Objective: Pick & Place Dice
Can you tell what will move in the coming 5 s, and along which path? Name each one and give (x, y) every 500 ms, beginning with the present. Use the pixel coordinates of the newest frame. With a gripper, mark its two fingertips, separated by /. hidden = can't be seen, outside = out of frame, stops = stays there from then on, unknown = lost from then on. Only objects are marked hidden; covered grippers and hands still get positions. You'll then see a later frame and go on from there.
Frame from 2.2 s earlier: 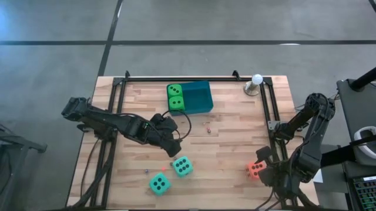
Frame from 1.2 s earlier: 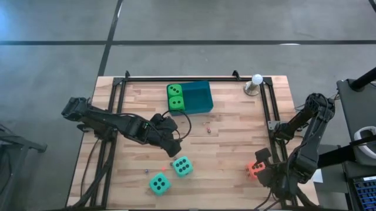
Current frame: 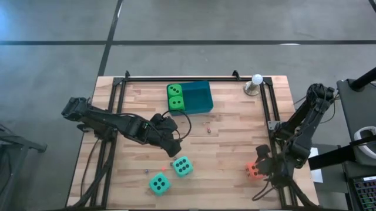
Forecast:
large orange die: (256, 170) (255, 170) (255, 171) (255, 171) (254, 171) (254, 171) (254, 169) (253, 168) (252, 166) (247, 159) (234, 141)
robot's right gripper: (264, 180)/(256, 163) (263, 177)/(256, 161) (262, 178)/(255, 162) (261, 178)/(254, 162) (260, 177)/(254, 163) (259, 177)/(254, 162) (258, 176)/(254, 161) (258, 175)/(254, 161) (257, 173)/(253, 158) (254, 166)/(250, 151) (232, 143)/(232, 128)

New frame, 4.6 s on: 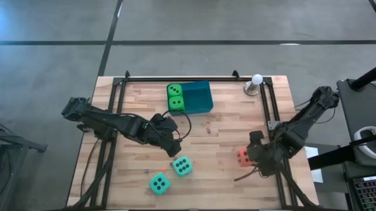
large orange die: (246, 157) (231, 137) (217, 116) (209, 103) (207, 100) (207, 100) (206, 98) (204, 94) (202, 91) (196, 90) (193, 90)
robot's left gripper: (174, 126)/(182, 140) (174, 126)/(182, 140) (174, 126)/(183, 140) (174, 126)/(183, 140) (174, 126)/(183, 140) (174, 126)/(183, 140) (174, 122)/(184, 135) (171, 106)/(183, 117) stops
robot's right gripper: (251, 164)/(247, 149) (229, 139)/(230, 124) (218, 121)/(217, 107) (211, 105)/(210, 91) (210, 106)/(208, 93) (210, 105)/(210, 91) (210, 105)/(210, 92) (207, 106)/(205, 93) (204, 97)/(203, 84) (197, 94)/(196, 82) (194, 94)/(192, 82)

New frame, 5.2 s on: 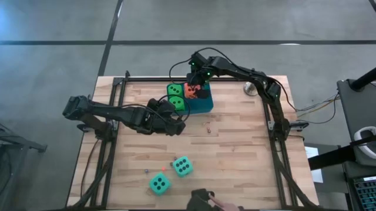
robot's right gripper: (194, 94)/(191, 82) (192, 92)/(191, 81) (192, 94)/(189, 82) (191, 93)/(189, 80) (192, 90)/(191, 78) (202, 93)/(201, 81) (196, 94)/(196, 83) (196, 94)/(196, 83) (197, 94)/(198, 83) (194, 94)/(195, 84) (192, 93)/(193, 83)

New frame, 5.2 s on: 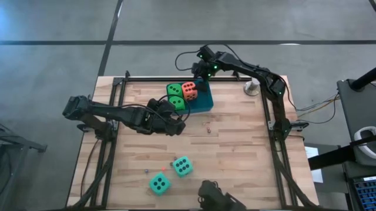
robot's left gripper: (170, 104)/(183, 115) (170, 104)/(183, 115) (170, 104)/(183, 115) (170, 104)/(183, 115) (170, 104)/(183, 115) (170, 104)/(183, 115) (170, 104)/(183, 115) (182, 105)/(193, 121) (190, 121)/(200, 140) (184, 150)/(191, 167) (177, 152)/(185, 168)
robot's right gripper: (193, 89)/(194, 78) (198, 80)/(199, 68) (208, 76)/(210, 63) (218, 82)/(219, 68) (225, 102)/(224, 87) (235, 128)/(228, 111) (240, 137)/(230, 120) stops

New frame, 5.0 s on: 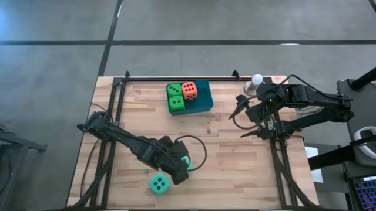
robot's left gripper: (177, 152)/(185, 168) (178, 154)/(187, 169) (179, 157)/(188, 170) stops

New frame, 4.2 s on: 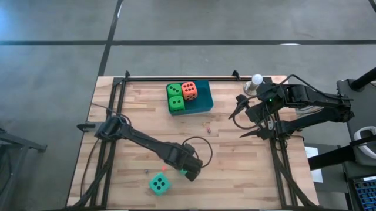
robot's left gripper: (177, 160)/(190, 170) (179, 160)/(191, 170) (177, 158)/(189, 169) (178, 158)/(189, 170) (176, 158)/(188, 170) (175, 158)/(188, 169) (175, 158)/(190, 166) (177, 158)/(192, 163) stops

